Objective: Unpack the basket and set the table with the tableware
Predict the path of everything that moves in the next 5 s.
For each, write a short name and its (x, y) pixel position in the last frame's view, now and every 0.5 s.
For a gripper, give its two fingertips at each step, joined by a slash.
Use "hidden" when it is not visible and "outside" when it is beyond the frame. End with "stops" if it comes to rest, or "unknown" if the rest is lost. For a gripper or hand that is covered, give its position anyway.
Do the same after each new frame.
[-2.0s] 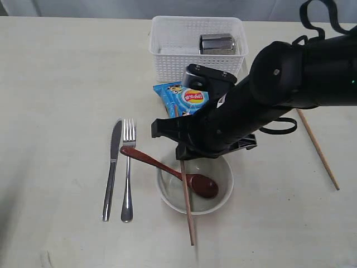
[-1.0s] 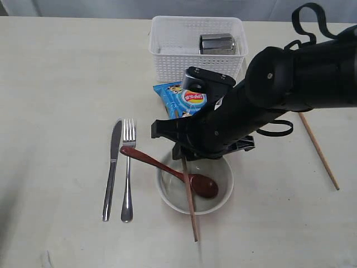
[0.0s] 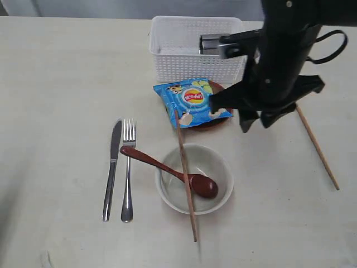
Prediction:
wooden chopstick: (186, 176) (186, 176) (186, 176) (186, 176) (186, 176) (186, 176) (186, 176) (186, 176) (186, 176) (179, 177) (175, 177)
wooden chopstick: (315, 141) (315, 141) (315, 141) (315, 143) (262, 138) (214, 163) (205, 171) (199, 169) (192, 169) stops
robot's right gripper: (242, 129)/(264, 125) (314, 128)/(337, 127) (304, 144)/(323, 141) (312, 145)/(315, 145) (261, 132)/(265, 133) (205, 152)/(208, 152) (201, 165)/(204, 165) (198, 167)/(201, 167) (188, 165)/(192, 165) (188, 166)/(192, 166) (173, 162)/(198, 162)

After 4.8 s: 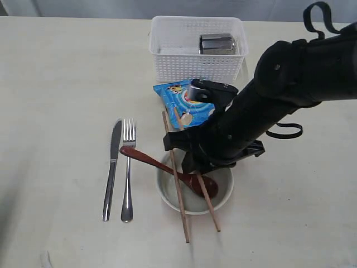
wooden chopstick: (176, 177) (173, 177) (171, 178) (167, 175) (172, 171) stops
wooden chopstick: (197, 169) (190, 171) (182, 172) (173, 173) (202, 173) (224, 176) (222, 176) (215, 174) (209, 174) stops
white bowl: (195, 179) (195, 179) (195, 179) (195, 177) (200, 177) stops
dark red wooden spoon: (170, 171) (170, 171) (170, 171) (170, 171) (176, 169) stops
robot's right gripper: (183, 169)/(199, 169) (166, 147)/(191, 147) (169, 180)/(199, 168) (167, 185)/(196, 170) (161, 167)/(191, 151) (176, 166)/(208, 150) (204, 128)/(240, 121) (204, 174)/(240, 172) (182, 185)/(216, 178) (167, 176)/(212, 167) (165, 172)/(212, 167)

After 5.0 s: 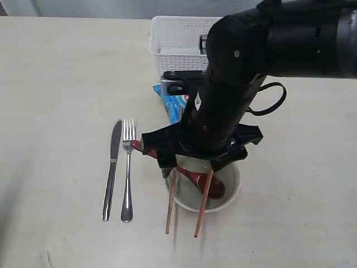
wooden chopstick: (174, 170) (174, 170) (174, 170) (175, 170) (178, 169) (178, 169) (178, 169) (179, 170) (182, 172) (184, 175) (186, 177)
wooden chopstick: (210, 174) (210, 174) (202, 172) (186, 168) (186, 166) (182, 166) (182, 166) (183, 166) (187, 168) (191, 170) (197, 171)
robot's right gripper: (165, 172)/(212, 167) (173, 174)/(220, 170) (163, 170)/(209, 167) (160, 174)/(206, 168) (168, 187)/(202, 179) (164, 173)/(198, 164) (175, 170)/(190, 166) (192, 149)/(192, 149) (259, 161)/(259, 161) (246, 161)/(246, 161) (248, 154)/(248, 154)

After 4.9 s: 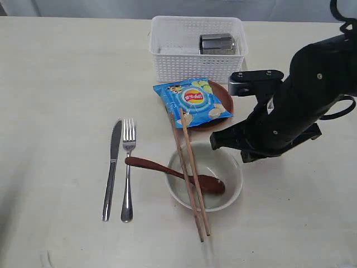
wooden chopstick: (195, 171) (205, 170) (215, 169) (220, 169) (215, 171) stops
robot's right gripper: (246, 158)/(246, 158) (265, 159)/(265, 159) (239, 162)/(239, 162) (229, 164)/(229, 164) (221, 163)/(222, 163) (210, 141)/(210, 141) (173, 166)/(195, 157) (161, 162)/(184, 154) (165, 164)/(189, 155) (170, 173)/(191, 164) (182, 166)/(187, 164)

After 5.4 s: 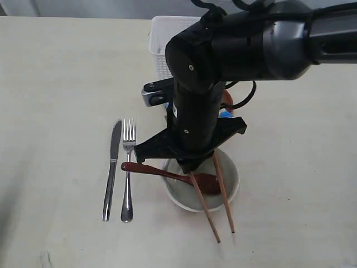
wooden chopstick: (192, 178) (190, 179) (189, 179) (191, 182) (187, 184) (186, 184) stops
wooden chopstick: (218, 170) (218, 171) (217, 173) (217, 173) (217, 173) (217, 173) (217, 173) (217, 173) (208, 174) (201, 175) (199, 175)
robot's right gripper: (187, 169)/(190, 168) (188, 170)/(192, 169) (181, 166)/(185, 166) (185, 168)/(189, 167) (170, 169)/(203, 167) (180, 147)/(183, 146) (236, 153)/(236, 153) (224, 156)/(224, 156) (219, 168)/(219, 168) (215, 169)/(215, 169) (212, 164)/(212, 164)

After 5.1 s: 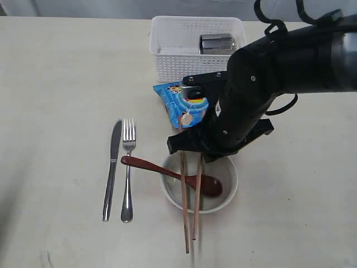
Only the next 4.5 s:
wooden chopstick: (199, 175) (196, 175) (192, 174) stops
robot's right gripper: (208, 158)/(208, 158) (201, 156)/(201, 156) (196, 161)/(196, 161) (191, 138)/(191, 138) (220, 24)/(220, 24) (223, 21)/(223, 21) (219, 4)/outside (196, 26)/(226, 16) (197, 40)/(224, 28) (199, 47)/(224, 34)

